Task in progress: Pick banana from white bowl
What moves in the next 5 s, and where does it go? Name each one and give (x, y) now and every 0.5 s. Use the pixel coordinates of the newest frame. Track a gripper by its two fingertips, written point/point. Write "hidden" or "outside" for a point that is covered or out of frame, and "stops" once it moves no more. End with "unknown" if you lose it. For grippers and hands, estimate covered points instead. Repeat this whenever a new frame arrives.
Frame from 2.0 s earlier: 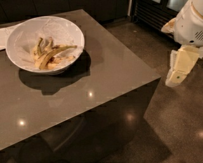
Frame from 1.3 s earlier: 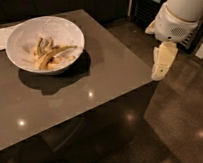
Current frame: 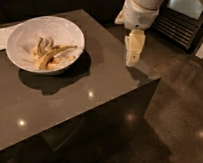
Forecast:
robot gripper: (130, 65)/(116, 22) (124, 59)/(109, 18) (117, 53)/(102, 14) (109, 48)/(92, 10) (105, 47)/(87, 10) (97, 46)/(76, 11) (93, 44)/(72, 10) (88, 43)/(65, 9) (82, 41)/(58, 12) (76, 41)/(58, 20) (71, 43)/(56, 25)

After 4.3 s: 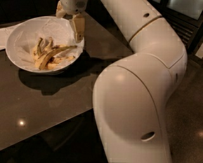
robot gripper: (78, 41)/(58, 17) (72, 42)/(57, 24) (69, 45)/(54, 27) (65, 48)/(50, 31) (62, 51)/(48, 34) (59, 54)/(46, 37) (57, 56)/(45, 39) (56, 58)/(44, 43) (56, 60)/(45, 45) (56, 61)/(46, 47) (56, 62)/(47, 49)

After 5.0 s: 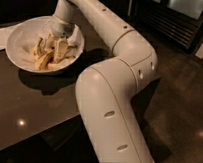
ripe yellow banana: (52, 54) (52, 54) (51, 54) (51, 54) (50, 53) (49, 50) (46, 46) (46, 46) (48, 45) (51, 46) (56, 48)
robot gripper: (56, 62)/(47, 49) (54, 56)/(48, 50) (54, 56)/(49, 50) (54, 55)/(49, 49) (54, 54)/(48, 47) (53, 51)/(47, 44) (50, 46)/(44, 38) (51, 45)/(46, 37) (53, 45)/(48, 37) (56, 45)/(51, 38) (62, 47)/(57, 39)

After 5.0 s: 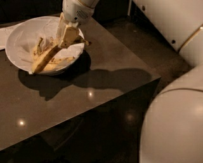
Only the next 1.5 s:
ripe yellow banana: (56, 48) (56, 48) (60, 44) (64, 42)
robot gripper: (62, 47)/(57, 39) (61, 47)/(57, 39) (66, 44)/(63, 35) (72, 42)/(68, 32)

